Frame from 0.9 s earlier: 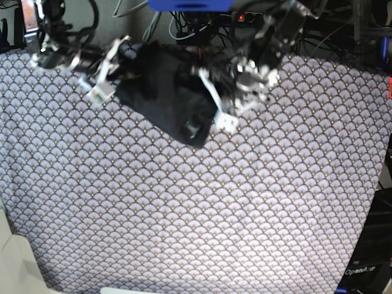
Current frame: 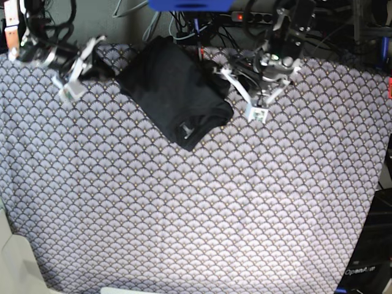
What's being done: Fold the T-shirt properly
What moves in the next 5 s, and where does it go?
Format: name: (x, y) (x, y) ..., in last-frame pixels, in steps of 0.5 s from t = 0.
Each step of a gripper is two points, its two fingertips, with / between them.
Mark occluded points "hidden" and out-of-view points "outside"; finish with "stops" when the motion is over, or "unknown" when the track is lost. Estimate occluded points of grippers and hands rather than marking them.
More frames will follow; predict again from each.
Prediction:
black T-shirt: (175, 92) (170, 92) (170, 86) (172, 88) (171, 91) (165, 96) (161, 97) stops
robot's left gripper: (236, 91)/(236, 91) (212, 114)/(212, 114) (185, 144)/(185, 144) (211, 118)/(211, 118) (228, 92)/(228, 92) (195, 109)/(195, 109) (192, 120)/(192, 120) (185, 134)/(185, 134) (236, 156)/(235, 156) (286, 118)/(286, 118) (281, 112)/(281, 112)
robot's right gripper: (115, 77)/(113, 79) (125, 87)/(123, 88) (140, 66)/(138, 68) (99, 88)/(97, 90) (107, 83)/(105, 84) (132, 65)/(130, 67) (125, 86)/(123, 88) (125, 89)/(123, 91) (87, 113)/(86, 114) (101, 93)/(100, 94) (123, 100)/(122, 101)

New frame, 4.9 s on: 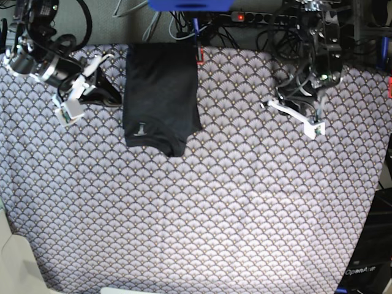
robot's left gripper: (280, 113)/(280, 113) (281, 112)/(281, 112) (281, 110)/(281, 110) (281, 110)/(281, 110) (281, 109)/(281, 109) (281, 106)/(281, 106) (283, 119)/(283, 119) (295, 93)/(295, 93) (289, 47)/(289, 47) outside (256, 34)/(255, 34)
robot's right gripper: (120, 102)/(119, 103) (170, 76)/(169, 76) (186, 71)/(185, 72) (173, 79)/(172, 79) (180, 78)/(179, 79) (167, 105)/(166, 106) (167, 103)/(167, 104) (116, 78)/(116, 79) (41, 40)/(40, 41) outside outside

